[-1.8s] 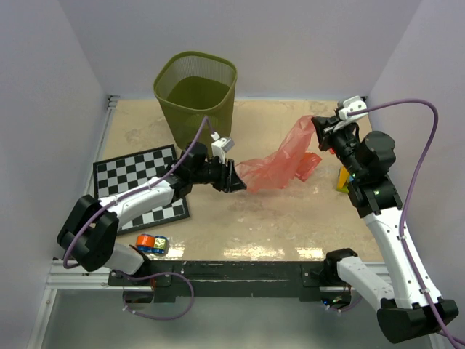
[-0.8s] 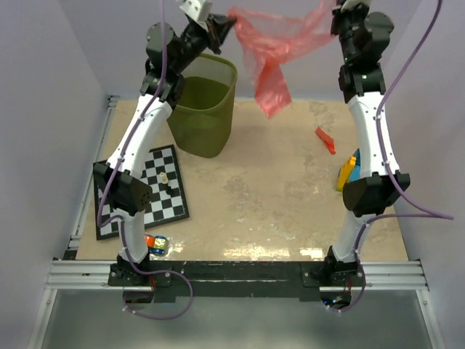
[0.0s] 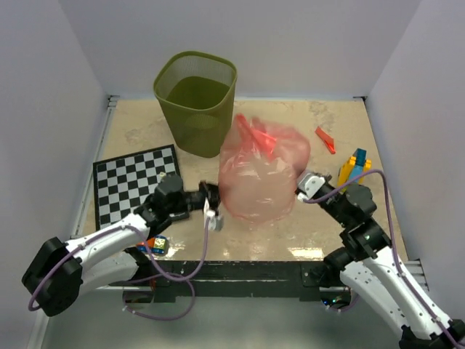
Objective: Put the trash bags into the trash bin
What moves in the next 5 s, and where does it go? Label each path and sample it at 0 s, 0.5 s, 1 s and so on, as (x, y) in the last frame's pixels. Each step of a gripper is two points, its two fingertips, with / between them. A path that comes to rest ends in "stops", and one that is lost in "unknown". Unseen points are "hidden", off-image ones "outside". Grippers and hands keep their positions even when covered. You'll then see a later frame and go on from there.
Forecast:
red plastic trash bag: (262, 171) (270, 179) (288, 60) (332, 44) (270, 188) (270, 153) (340, 6) (246, 193) (255, 178) (245, 177) (235, 175)
robot's left gripper: (232, 187)/(232, 187) (241, 162)/(241, 162) (246, 39)/(246, 39) (245, 59)/(245, 59) (227, 181)/(227, 181) (244, 99)/(244, 99) outside (219, 204)/(219, 204) (216, 141)/(216, 141) outside (249, 102)/(249, 102)
robot's right gripper: (294, 163)/(294, 163) (298, 133)/(298, 133) (337, 12)/(337, 12) (336, 49)/(336, 49) (309, 152)/(309, 152) (308, 96)/(308, 96) outside (282, 169)/(282, 168) (286, 125)/(286, 125) outside (289, 81)/(289, 81)

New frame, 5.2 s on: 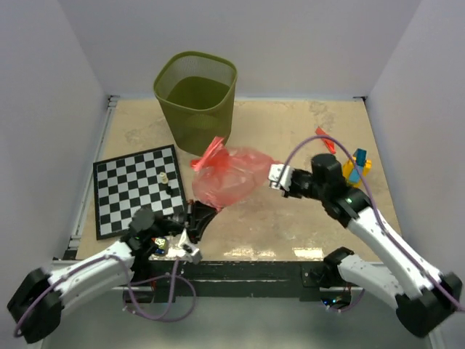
red plastic trash bag: (230, 174) (267, 164) (273, 81) (265, 34) (264, 72) (285, 63) (270, 72) (268, 125) (276, 52) (255, 116) (235, 203)
robot's left gripper: (224, 203)/(224, 203) (219, 161)/(219, 161) (236, 19)/(236, 19) (247, 10)/(247, 10) (213, 92)/(213, 92) (241, 1)/(241, 1) (223, 37)/(223, 37) (235, 124)/(235, 124) (238, 29)/(238, 29) (237, 8)/(237, 8) (224, 206)/(224, 206)
robot's right gripper: (276, 177)/(276, 177) (287, 138)/(287, 138) (314, 8)/(314, 8) outside (358, 38)/(358, 38) outside (348, 4)/(348, 4) (309, 117)/(309, 117) (316, 12)/(316, 12) outside (287, 175)/(287, 175)

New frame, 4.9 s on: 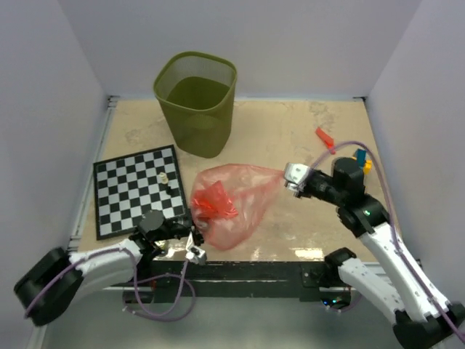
red plastic trash bag: (232, 204) (247, 198) (258, 74) (253, 131) (259, 31) (250, 131) (266, 158) (281, 64) (279, 106) (280, 38) (245, 178)
robot's left gripper: (224, 208)/(224, 208) (224, 190)/(224, 190) (231, 55)/(231, 55) (216, 156)/(216, 156) outside (225, 196)/(225, 196) (231, 133)/(231, 133) (224, 85)/(224, 85) (236, 103)/(236, 103) outside (258, 85)/(258, 85)
robot's right gripper: (284, 173)/(284, 173) (281, 152)/(281, 152) (313, 72)/(313, 72) (291, 146)/(291, 146) outside (292, 170)/(292, 170) (294, 124)/(294, 124) (323, 73)/(323, 73) (333, 87)/(333, 87) outside (308, 68)/(308, 68)

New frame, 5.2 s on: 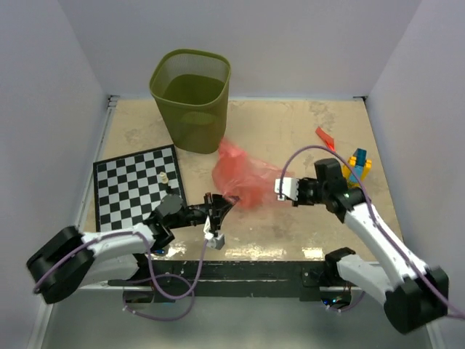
red plastic trash bag: (245, 178) (259, 159) (257, 125) (229, 125) (202, 170) (201, 202) (206, 203) (209, 194) (224, 160) (240, 127) (255, 98)
green mesh trash bin: (192, 100) (192, 100) (192, 100) (192, 100) (191, 101) (191, 101) (194, 99) (211, 100) (218, 117) (226, 134) (232, 151)
robot's left gripper: (238, 197)/(238, 197) (226, 164)/(226, 164) (198, 109)/(198, 109) (193, 90)/(193, 90) (200, 161)/(200, 161) (197, 177)/(197, 177) (198, 178)/(198, 178) (200, 160)/(200, 160) (135, 56)/(135, 56) outside outside
robot's right gripper: (290, 190)/(290, 190) (298, 143)/(298, 143) (313, 81)/(313, 81) (284, 71)/(307, 56) (201, 78)/(211, 59) (182, 109)/(187, 90) (188, 110)/(192, 92) (202, 116)/(202, 115) (225, 128)/(225, 126) (233, 172)/(232, 156) (276, 150)/(294, 116)

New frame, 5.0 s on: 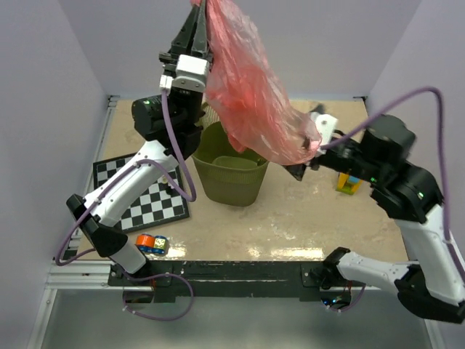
red plastic trash bag: (254, 95) (252, 104) (246, 106) (242, 116) (237, 129) (235, 137) (236, 137) (235, 137) (234, 134) (238, 126) (238, 121)
robot's left gripper: outside (219, 58)/(219, 58) (223, 45)/(223, 45) (222, 98)/(222, 98) (219, 109)/(219, 109) (214, 106)/(214, 106) (213, 106)/(213, 106) (212, 107)/(212, 107) (203, 105)/(203, 105) (193, 102)/(193, 102) (188, 84)/(188, 84)
robot's right gripper: (271, 153)/(285, 119) (293, 110)/(324, 81) (279, 101)/(307, 72) (251, 103)/(270, 78) (245, 116)/(260, 88) (243, 129)/(249, 99) (236, 133)/(239, 109) (237, 137)/(238, 112) (232, 126)/(232, 124) (247, 94)/(247, 94) (246, 89)/(246, 89)

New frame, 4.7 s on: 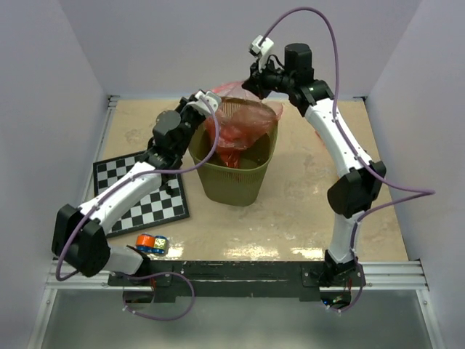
red plastic trash bag: (240, 124) (237, 120) (237, 121) (232, 122) (231, 122) (232, 122) (232, 122) (232, 122) (233, 121) (230, 121) (221, 124)
robot's left gripper: (195, 95)/(195, 95) (190, 97)/(190, 97) (194, 125)/(194, 125) (181, 137)/(185, 142) (172, 116)/(183, 133) (204, 95)/(211, 107) (209, 98)/(215, 107) (213, 106)/(215, 108) (215, 104)/(215, 104) (220, 120)/(220, 120) (213, 132)/(213, 132)
robot's right gripper: (244, 85)/(244, 85) (249, 92)/(249, 91) (255, 108)/(260, 105) (294, 91)/(304, 87) (280, 91)/(286, 81) (248, 98)/(252, 85) (247, 96)/(250, 88) (248, 95)/(249, 93) (248, 94)/(249, 93) (240, 111)/(240, 85) (232, 116)/(232, 86)

